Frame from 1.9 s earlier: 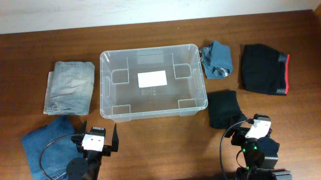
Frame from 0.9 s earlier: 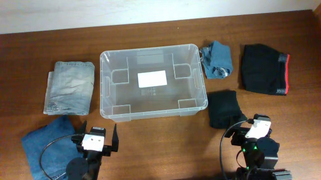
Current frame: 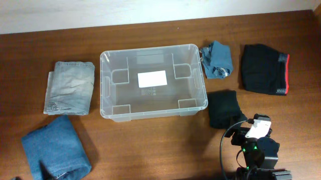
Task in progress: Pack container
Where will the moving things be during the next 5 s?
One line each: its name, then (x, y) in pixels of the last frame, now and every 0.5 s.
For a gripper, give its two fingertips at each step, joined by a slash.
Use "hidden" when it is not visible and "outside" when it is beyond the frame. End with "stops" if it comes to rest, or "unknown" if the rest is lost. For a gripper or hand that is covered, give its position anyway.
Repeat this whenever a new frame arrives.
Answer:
dark blue folded jeans: (56, 150) (56, 150) (56, 150) (56, 150) (56, 150) (56, 150) (56, 150) (58, 150) (59, 149) (34, 122) (67, 81)
robot's left gripper: outside/(40, 164) outside/(34, 172) (47, 111)/(84, 109) outside/(5, 149) outside outside/(8, 128) (16, 156)/(24, 136) (35, 153)/(38, 138) (42, 142)/(42, 141) (15, 116)/(15, 113) (58, 65)/(59, 67)

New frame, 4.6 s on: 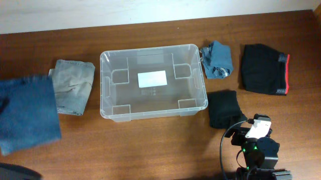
dark blue folded jeans: (26, 113) (77, 74) (128, 34) (156, 56) (161, 75) (152, 81) (152, 88) (145, 93) (141, 93) stops
clear plastic bin: (153, 82) (153, 82) (153, 82) (153, 82) (153, 82) (157, 79) (159, 83) (159, 87) stops
robot's left gripper: (10, 101)/(10, 99) (65, 59)/(67, 61) (112, 14)/(117, 16) (162, 37)/(166, 35) (156, 52)/(160, 49) (138, 67)/(143, 64) (149, 65)/(152, 61) (122, 71)/(140, 63) (63, 56)/(90, 46) (19, 111)/(36, 94) (42, 110)/(50, 96)

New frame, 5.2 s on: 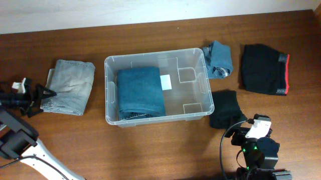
light blue folded jeans: (69, 87) (72, 85) (76, 72) (104, 33) (169, 60) (191, 78) (186, 86) (175, 80) (172, 81) (169, 83) (167, 84)
robot's left gripper: (48, 105)/(58, 92) (60, 99)/(62, 97) (50, 78)/(51, 75) (98, 34)/(103, 35) (183, 54)/(188, 53) (188, 75)/(192, 74) (177, 96)/(181, 96) (166, 85)/(170, 85) (140, 90)/(145, 89) (168, 80)/(172, 80) (157, 89)/(161, 89)

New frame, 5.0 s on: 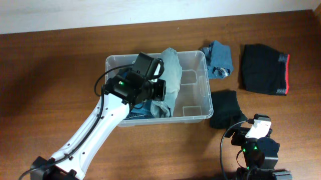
dark blue folded jeans: (140, 94) (136, 101) (134, 105) stops
light blue folded jeans: (167, 84) (152, 93) (141, 98) (141, 98) (140, 100) stops
clear plastic bin: (158, 88) (153, 95) (150, 100) stops
robot's left gripper: (157, 89)/(161, 89) (132, 106)/(137, 105) (94, 104)/(106, 98) (133, 75)/(144, 79) (119, 86)/(133, 90) (113, 83)/(127, 86) (129, 112)/(142, 119) (129, 115)/(139, 118) (131, 76)/(145, 81) (132, 82)/(142, 85) (61, 64)/(85, 62)
robot's right gripper: (230, 116)/(255, 120) (230, 116)/(255, 120) (230, 116)/(255, 120) (230, 116)/(255, 120) (230, 116)/(255, 120) (230, 116)/(255, 120) (230, 116)/(255, 120) (230, 116)/(255, 120) (230, 116)/(255, 120) (230, 116)/(255, 120) (226, 113)/(248, 115)

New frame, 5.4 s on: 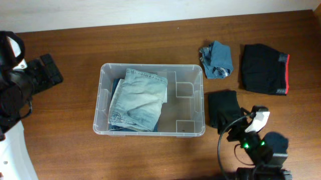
small black folded garment: (225, 110) (225, 110) (225, 110) (219, 107) (203, 98) (186, 90) (177, 86) (178, 91) (179, 96) stops
robot's right gripper: (219, 109)/(238, 109) (220, 84)/(240, 91) (225, 98)/(242, 111) (221, 105)/(231, 113) (221, 110)/(222, 111) (216, 83)/(216, 83) (180, 91)/(180, 91) (173, 89)/(184, 94) (230, 74)/(244, 87) (282, 72)/(287, 92) (294, 69)/(300, 88)

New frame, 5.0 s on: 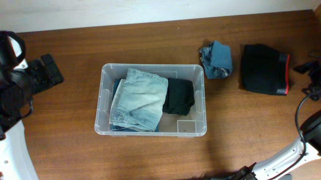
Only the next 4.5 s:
black shorts with red waistband: (264, 70) (263, 69) (262, 68) (260, 67) (258, 65) (257, 65) (262, 68) (273, 64) (195, 56) (127, 64)
robot's right gripper: (294, 69)/(300, 88) (280, 73)/(287, 90) (272, 72)/(279, 86) (287, 77)/(289, 94) (270, 73)/(270, 85) (267, 81)/(267, 85) (275, 84)/(275, 85) (290, 59)/(290, 59) (207, 42)/(207, 42) (125, 55)/(125, 55)

